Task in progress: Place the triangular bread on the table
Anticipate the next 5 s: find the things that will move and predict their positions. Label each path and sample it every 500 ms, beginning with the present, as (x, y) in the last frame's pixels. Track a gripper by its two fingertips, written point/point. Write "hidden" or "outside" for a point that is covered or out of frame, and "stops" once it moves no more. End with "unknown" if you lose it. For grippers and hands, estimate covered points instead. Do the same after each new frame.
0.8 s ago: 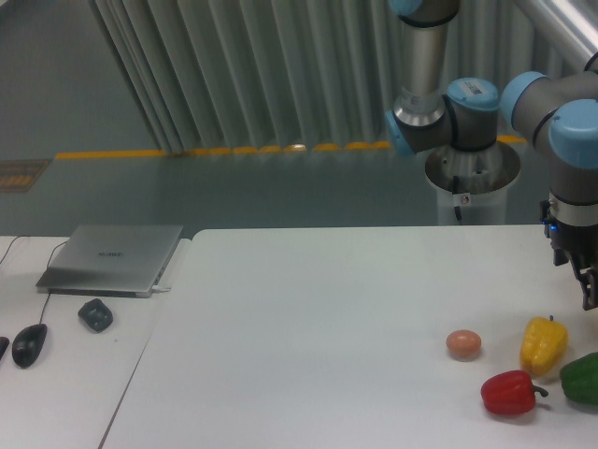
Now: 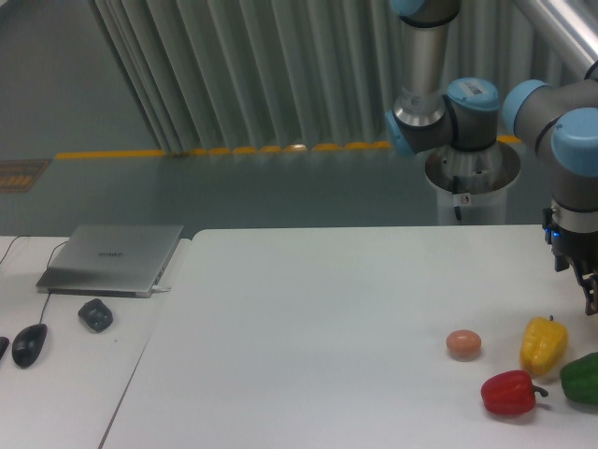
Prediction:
triangular bread: hidden hidden hidden hidden hidden hidden hidden hidden hidden (576, 278) (562, 278)
gripper: (585, 311)/(555, 271) outside/(581, 272) outside outside outside outside outside outside outside outside (559, 280)/(557, 275)

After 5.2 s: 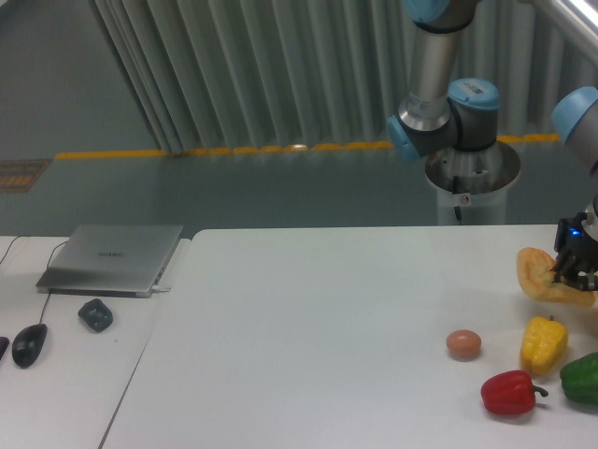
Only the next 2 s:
triangular bread: (550, 279) (549, 300) (548, 311) stops
gripper: (550, 280)/(549, 275) (553, 295)/(547, 276) (566, 304)/(553, 264) (591, 322)/(572, 279) outside/(591, 291)

